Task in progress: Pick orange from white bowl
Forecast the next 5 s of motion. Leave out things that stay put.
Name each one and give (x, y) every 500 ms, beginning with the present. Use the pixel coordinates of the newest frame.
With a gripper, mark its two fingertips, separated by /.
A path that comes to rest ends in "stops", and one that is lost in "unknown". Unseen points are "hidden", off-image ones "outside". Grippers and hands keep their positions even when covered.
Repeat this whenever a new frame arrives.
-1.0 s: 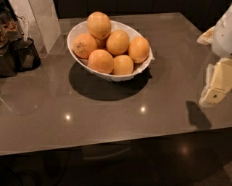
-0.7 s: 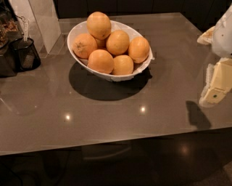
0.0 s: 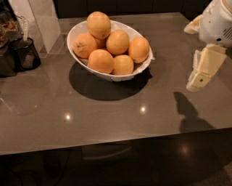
robot gripper: (191, 88)/(186, 30) (175, 69)/(170, 16) (174, 66)/(169, 11) (160, 64)/(157, 15) (141, 57)/(135, 14) (139, 52)/(135, 10) (127, 43)/(125, 5) (124, 43)/(123, 6) (117, 44)/(116, 9) (112, 43)/(111, 8) (106, 42)/(105, 8)

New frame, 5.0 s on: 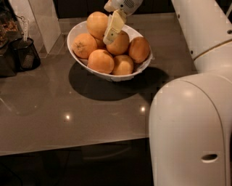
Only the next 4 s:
orange: (99, 25) (99, 25) (99, 25) (98, 25) (98, 25) (98, 24) (99, 19) (108, 15) (117, 11)
robot gripper: (106, 42)/(105, 8) (104, 44)/(103, 11) (102, 46)/(102, 15) (100, 44)/(102, 16) (100, 41)/(102, 18) (100, 40)/(102, 16) (100, 36)/(103, 10) (107, 35)/(111, 5) (115, 34)/(118, 0)

